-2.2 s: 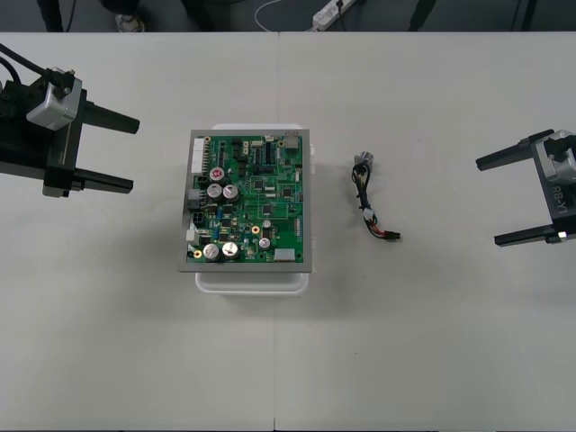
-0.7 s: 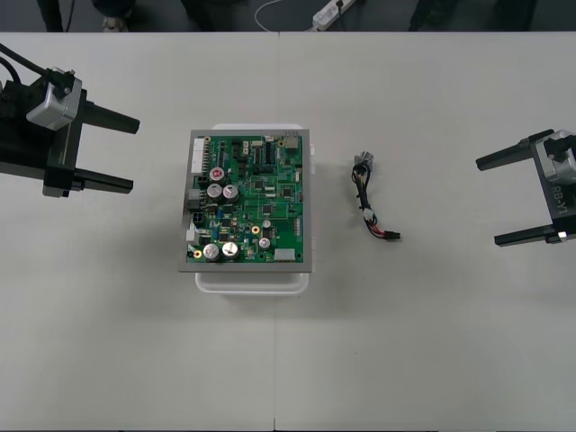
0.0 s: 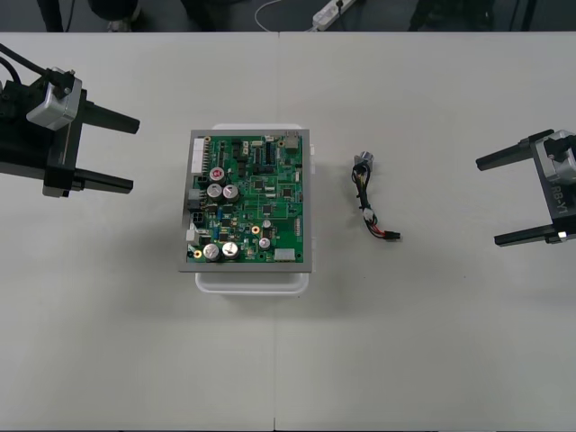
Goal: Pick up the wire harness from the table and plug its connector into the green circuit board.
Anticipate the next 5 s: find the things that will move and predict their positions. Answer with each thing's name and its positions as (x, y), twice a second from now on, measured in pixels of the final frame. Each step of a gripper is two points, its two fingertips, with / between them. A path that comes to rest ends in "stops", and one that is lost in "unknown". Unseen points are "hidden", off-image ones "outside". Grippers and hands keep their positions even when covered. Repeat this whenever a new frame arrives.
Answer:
robot's left gripper: (128, 187)/(135, 136) (128, 187)/(135, 136) (127, 203)/(135, 154) (127, 205)/(134, 156) (141, 199)/(149, 147) (164, 196)/(174, 144) (180, 184)/(193, 129) (201, 197)/(215, 143) (231, 179)/(241, 124) (263, 162)/(263, 112) (273, 160)/(273, 110)
robot's right gripper: (493, 233)/(478, 167) (493, 233)/(478, 167) (493, 233)/(478, 166) (493, 233)/(478, 166) (493, 233)/(478, 166) (492, 233)/(476, 167) (490, 234)/(473, 167) (481, 236)/(464, 172) (474, 239)/(460, 178) (463, 242)/(452, 182) (440, 254)/(432, 197)

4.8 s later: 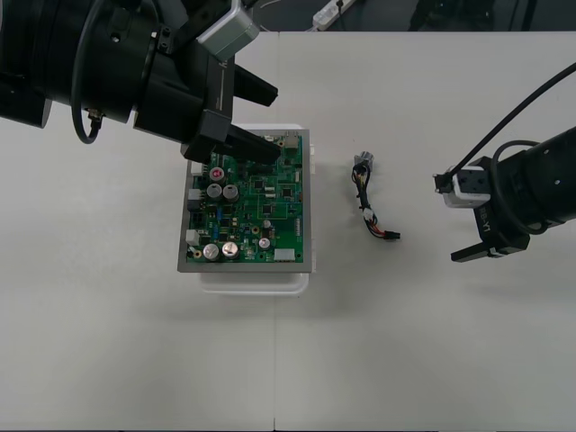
robot's left gripper: (271, 160)/(271, 110) (274, 161)/(275, 110) (281, 156)/(281, 102) stops
robot's right gripper: (453, 249)/(441, 191) (427, 251)/(423, 195) (421, 248)/(421, 192) (414, 253)/(411, 198) (410, 258)/(406, 205) (404, 263)/(402, 211) (399, 263)/(398, 212) (399, 266)/(396, 215) (399, 263)/(398, 211) stops

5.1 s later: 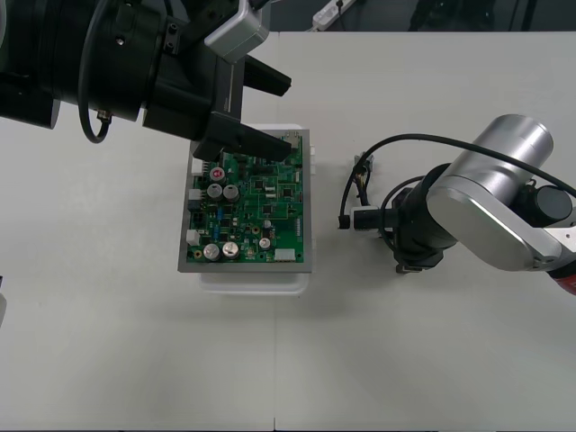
wire harness: (368, 197) (368, 197) (368, 197) (369, 198) (370, 197) (373, 195) (376, 192) (386, 189) (392, 185) (383, 185) (374, 190)
robot's left gripper: (282, 156)/(284, 100) (282, 156)/(284, 100) (282, 156)/(284, 100) (282, 156)/(284, 100) (282, 156)/(284, 101) (282, 156)/(284, 101) (282, 156)/(284, 101) (289, 170)/(292, 114) (289, 170)/(293, 115) (289, 166)/(294, 110) (269, 147)/(276, 92)
robot's right gripper: (399, 261)/(397, 211) (399, 261)/(397, 210) (399, 261)/(396, 210) (396, 239)/(396, 231) (396, 237)/(396, 233) (395, 239)/(395, 235) (405, 233)/(404, 228) (424, 224)/(423, 219) (433, 209)/(433, 204) (423, 205)/(422, 200) (416, 215)/(415, 210)

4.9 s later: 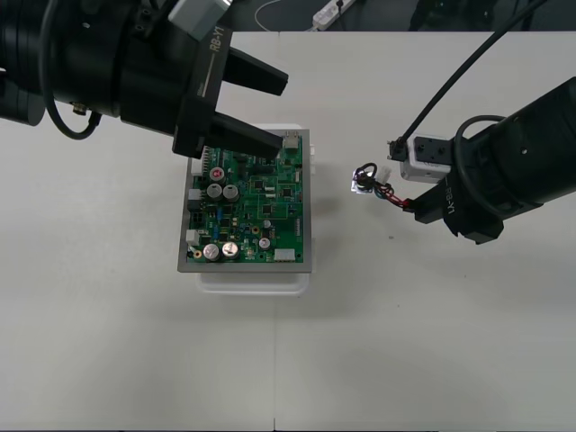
wire harness: (378, 186) (360, 203) (355, 210) (353, 220) (354, 230) (364, 230) (368, 221) (355, 238) (346, 237) (340, 234) (338, 236)
robot's left gripper: (275, 155)/(282, 100) (245, 126)/(258, 73) (229, 108)/(250, 53) (199, 93)/(227, 31) (183, 119)/(211, 57) (157, 129)/(188, 59) (148, 133)/(180, 64) (148, 133)/(180, 64) (144, 132)/(178, 62) stops
robot's right gripper: (419, 211)/(418, 205) (404, 237)/(403, 231) (403, 243)/(401, 237) (403, 266)/(401, 260) (411, 277)/(407, 271) (431, 277)/(425, 272) (436, 258)/(430, 255) (420, 276)/(414, 274) (409, 267)/(403, 267) (397, 272)/(392, 272) (401, 268)/(395, 269)

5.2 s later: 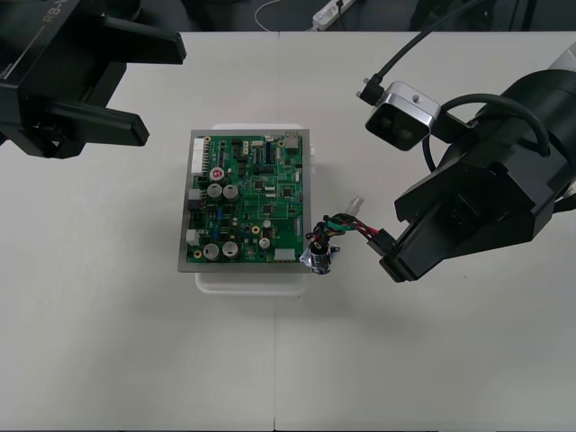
wire harness: (337, 237) (338, 237) (338, 237) (323, 240) (308, 244) (287, 249) (272, 254) (264, 258) (256, 262) stops
robot's left gripper: (142, 132)/(177, 61) (141, 132)/(177, 61) (144, 136)/(180, 64) (150, 143)/(187, 72) (161, 156)/(199, 87) (160, 158)/(200, 88) (160, 158)/(200, 88) (157, 157)/(197, 88) (148, 156)/(189, 87) (137, 154)/(180, 84) (135, 157)/(179, 85)
robot's right gripper: (399, 269)/(394, 270) (399, 269)/(394, 270) (399, 267)/(394, 268) (396, 274)/(391, 275) (370, 269)/(365, 271) (339, 279)/(335, 280) (306, 274)/(303, 275) (299, 288)/(297, 290) (301, 291)/(298, 292) (302, 296)/(300, 298) (303, 298)/(300, 299)

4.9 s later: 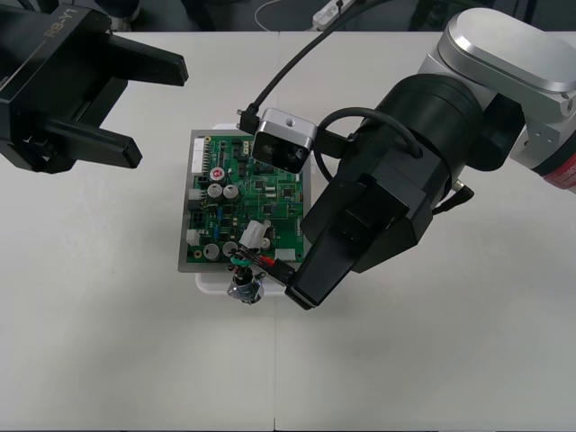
robot's left gripper: (135, 154)/(178, 84) (131, 180)/(180, 103) (132, 219)/(185, 137) (162, 265)/(217, 187) (181, 292)/(234, 212) (194, 311)/(249, 228) (210, 310)/(262, 227) (215, 311)/(267, 227) (223, 317)/(275, 235) (225, 318)/(276, 235) (252, 275)/(253, 273)

